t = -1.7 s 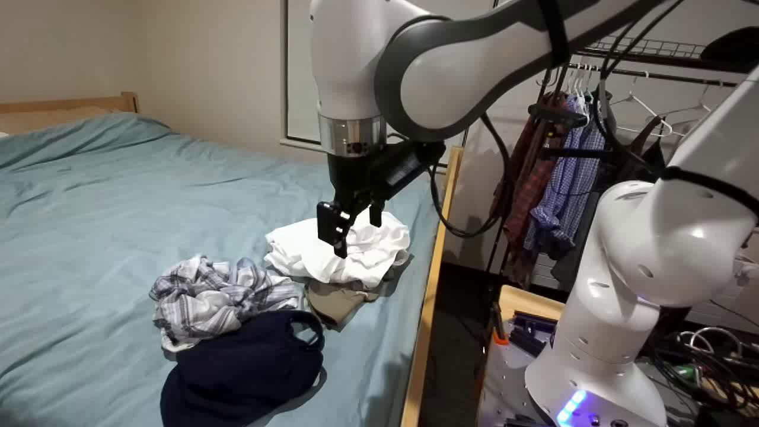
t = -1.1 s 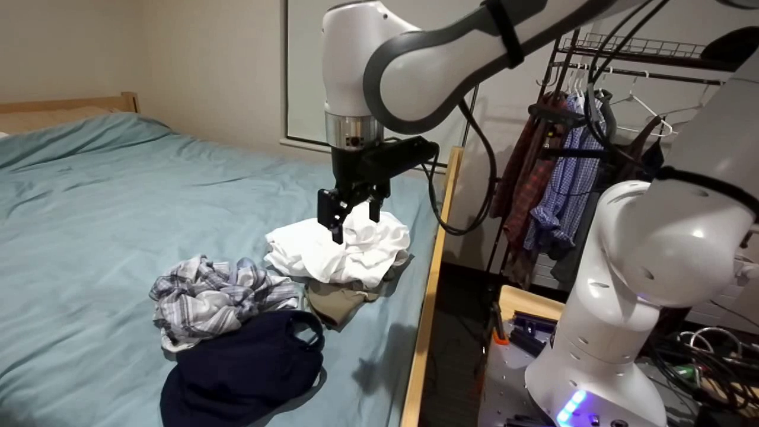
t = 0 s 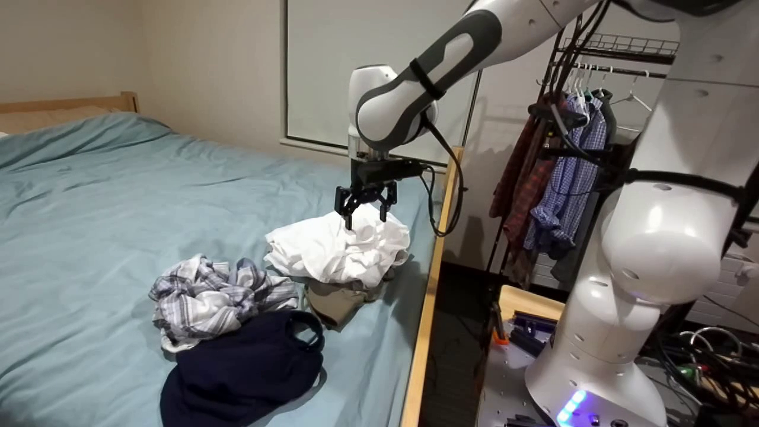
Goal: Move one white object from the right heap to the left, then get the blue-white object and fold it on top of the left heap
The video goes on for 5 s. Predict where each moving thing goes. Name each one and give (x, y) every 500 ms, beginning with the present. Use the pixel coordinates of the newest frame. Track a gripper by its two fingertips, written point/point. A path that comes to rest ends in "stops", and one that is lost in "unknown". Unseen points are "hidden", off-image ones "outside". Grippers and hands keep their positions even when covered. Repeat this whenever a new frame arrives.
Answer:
white shirt: (344, 244) (344, 244) (344, 244) (344, 245) (343, 247) (341, 249) (338, 249) (333, 244) (327, 217) (316, 180) (304, 140)
gripper: (382, 221)/(350, 228) (378, 218)/(345, 220) (381, 211)/(349, 207) (363, 234)/(333, 227) (355, 248)/(331, 240) (347, 250)/(330, 245) (340, 251)/(334, 249) (331, 237)/(326, 236) (328, 184)/(322, 183) (328, 132)/(321, 131) (318, 62)/(310, 61)

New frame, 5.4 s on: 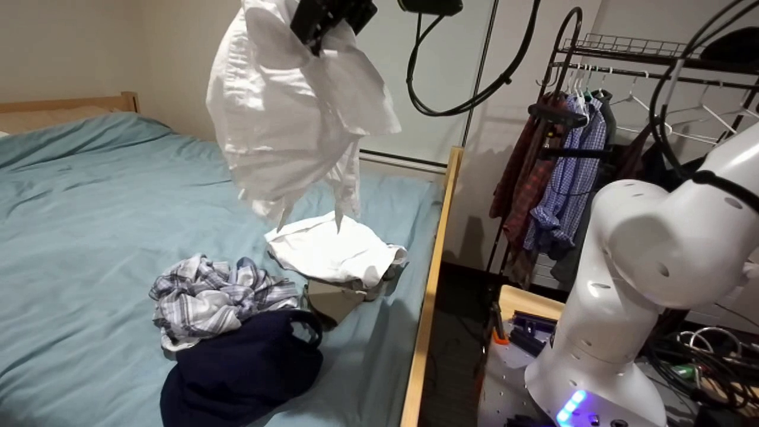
white shirt: (294, 109) (301, 116) (225, 130) (155, 205) (150, 269) (227, 311) (237, 327) (246, 342) (249, 349) (247, 344) (251, 343)
gripper: (316, 56)/(309, 57) (322, 66)/(316, 68) (259, 75)/(250, 74) (138, 53)/(121, 47) (144, 199)/(129, 199) (250, 254)/(242, 259) (286, 289)/(280, 294) (288, 293)/(283, 298) (293, 307)/(288, 312) (288, 290)/(273, 304) (291, 225)/(259, 246)

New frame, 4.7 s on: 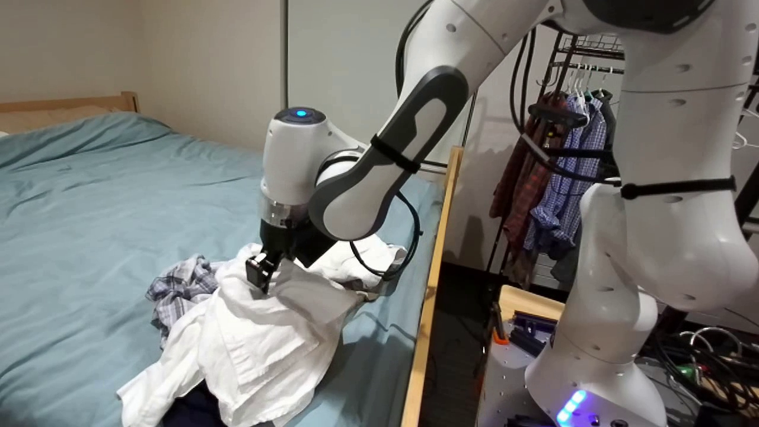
gripper: (284, 272)/(263, 290) (295, 206)/(260, 226) (271, 152)/(230, 167) (245, 123)/(198, 130) (249, 130)/(199, 135) (236, 189)/(186, 201) (218, 246)/(173, 268) (214, 254)/(169, 276) (219, 266)/(178, 287) (198, 288)/(158, 309) (183, 303)/(153, 320)

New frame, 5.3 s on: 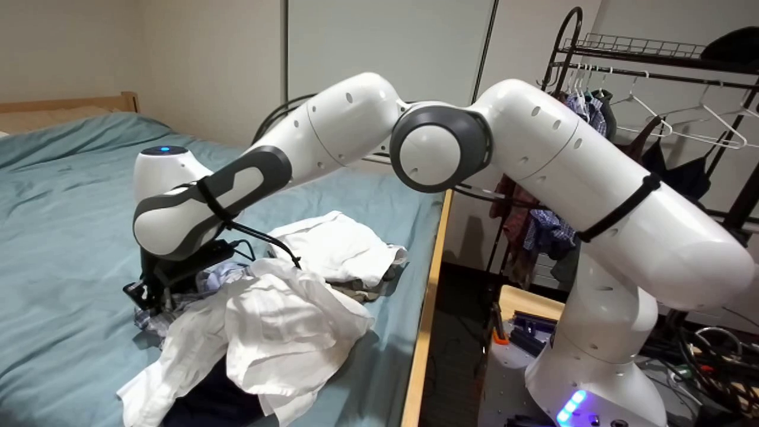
white shirt: (259, 339) (258, 339) (255, 342) (255, 342) (255, 342) (255, 342) (252, 345) (248, 348) (244, 351) stops
blue-white plaid garment: (199, 305) (197, 302) (183, 281) (184, 250) (202, 204) (240, 199) (274, 279) (274, 309) (263, 320) (252, 330) (252, 332)
gripper: (174, 308)/(156, 317) (158, 302)/(155, 303) (142, 249)/(138, 249) (170, 188)/(166, 188) (193, 112)/(189, 111) (251, 102)/(247, 102) (303, 214)/(299, 215) (286, 276)/(284, 277) (260, 343)/(256, 344) (252, 324)/(228, 332) (262, 287)/(218, 296)

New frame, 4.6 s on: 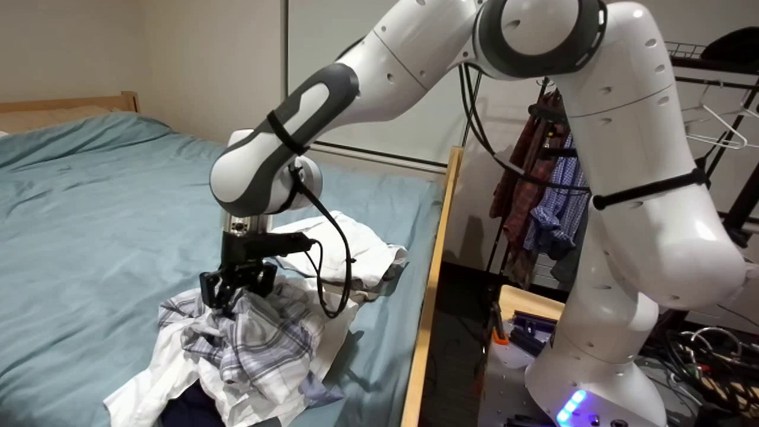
blue-white plaid garment: (250, 332) (252, 333) (254, 333) (255, 333) (255, 333) (255, 332) (254, 330) (253, 329) (253, 329) (258, 338) (262, 349)
gripper: (251, 317)/(223, 326) (265, 278)/(219, 284) (269, 246)/(227, 240) (265, 258)/(228, 252) (261, 281)/(223, 277) (248, 290)/(225, 289) (230, 270)/(227, 270) (221, 252)/(221, 252) (249, 249)/(249, 249) (289, 279)/(289, 279) (224, 393)/(224, 393)

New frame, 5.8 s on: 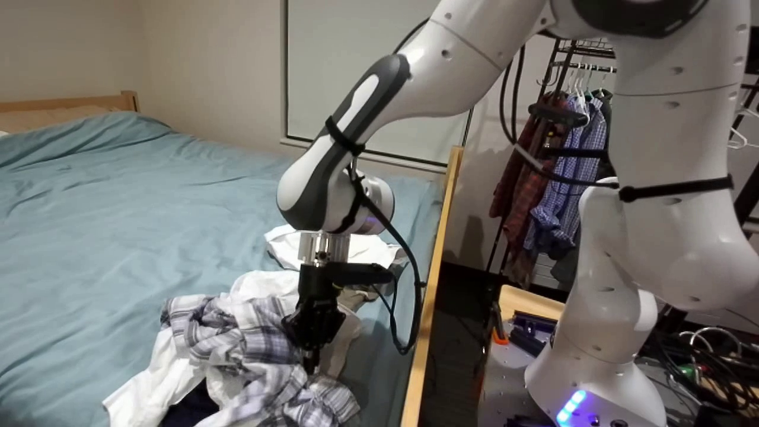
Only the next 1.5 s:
blue-white plaid garment: (264, 364) (280, 348) (273, 336) (272, 337)
gripper: (310, 372)/(310, 372) (331, 348)/(325, 348) (323, 307)/(302, 308) (347, 260)/(312, 265)

